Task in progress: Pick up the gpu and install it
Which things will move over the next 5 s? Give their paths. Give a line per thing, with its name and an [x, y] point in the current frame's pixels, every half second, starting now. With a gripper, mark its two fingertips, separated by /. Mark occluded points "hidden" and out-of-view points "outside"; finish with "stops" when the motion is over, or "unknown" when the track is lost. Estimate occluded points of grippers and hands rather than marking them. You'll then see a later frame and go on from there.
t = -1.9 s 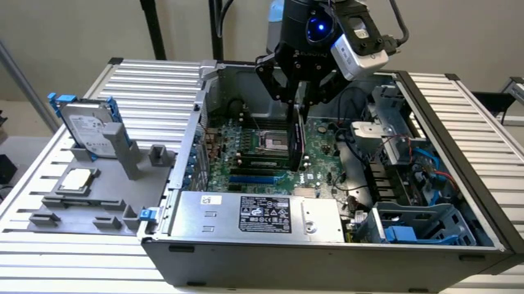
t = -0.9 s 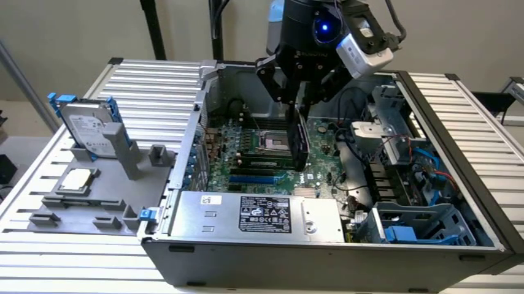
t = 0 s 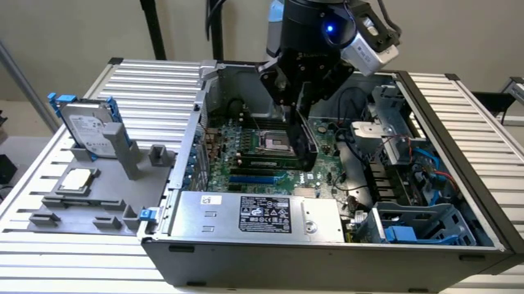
gripper: [302, 120]/[291, 122] [301, 120]/[292, 122] [301, 121]/[292, 123] [301, 121]/[292, 125] [300, 122]/[292, 126] [299, 123]/[292, 127] [299, 123]/[292, 128] [298, 125]/[292, 130] [297, 126]/[292, 132] stops

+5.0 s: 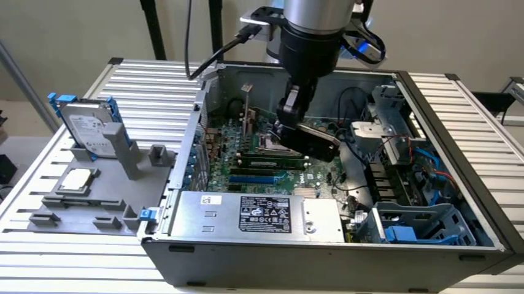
black graphics card: [292, 133] [291, 134] [290, 135] [288, 136] [283, 138] [273, 141] [272, 143] [271, 144] [270, 145] [261, 150] [256, 153]
gripper: [295, 128]/[292, 135] [296, 129]/[293, 136] [294, 130]/[292, 137] [293, 131]/[291, 138] [287, 134]/[286, 141] [277, 137]/[275, 144] [275, 138]/[274, 145] [274, 139]/[274, 146] [273, 140]/[273, 148] [262, 143]/[262, 150] [260, 147]/[260, 154]

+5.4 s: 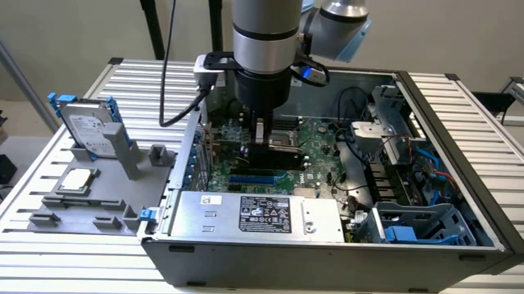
black graphics card: [255, 154] [254, 158] [252, 161] [251, 162] [250, 163] stops
gripper: [260, 150]/[259, 157] [258, 154]/[258, 161] [256, 157]/[256, 164] [255, 158]/[255, 165] [254, 158]/[253, 166] stops

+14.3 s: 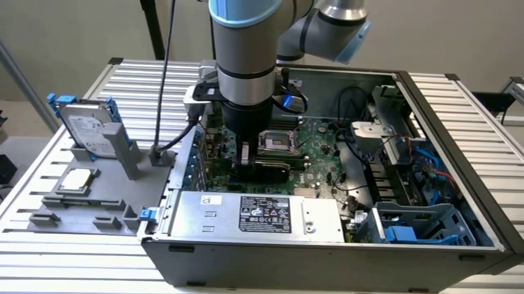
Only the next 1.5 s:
gripper: [249, 165]/[249, 175] [250, 159]/[249, 172] [250, 151]/[249, 164] [250, 145]/[250, 158]

